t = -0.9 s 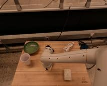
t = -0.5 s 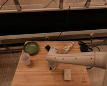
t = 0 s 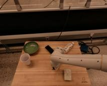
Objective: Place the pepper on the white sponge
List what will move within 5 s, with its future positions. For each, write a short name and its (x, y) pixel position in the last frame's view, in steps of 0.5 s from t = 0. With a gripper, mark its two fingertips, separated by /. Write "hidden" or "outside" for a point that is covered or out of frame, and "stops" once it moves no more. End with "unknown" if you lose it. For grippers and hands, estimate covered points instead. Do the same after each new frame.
small dark pepper: (54, 68) (58, 69) (60, 70) (62, 71) (63, 71) (64, 71) (65, 71) (65, 71) (66, 71) (66, 71) (66, 71)
robot's right gripper: (53, 68)/(53, 68) (58, 69)/(57, 69) (60, 71)/(59, 70) (62, 71)/(62, 70) (63, 72)/(63, 71) (64, 72)/(63, 71) (64, 71)/(64, 71) (65, 72)/(64, 71) (65, 71)/(65, 71) (66, 71)/(65, 71) (67, 72)/(65, 70)

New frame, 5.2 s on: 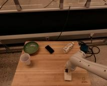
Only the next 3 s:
robot's right gripper: (67, 72)/(65, 70) (67, 72)/(65, 70) (68, 72)/(65, 69) (69, 73)/(65, 68) (71, 75)/(63, 66) (69, 72)/(65, 69) (68, 72)/(65, 69)

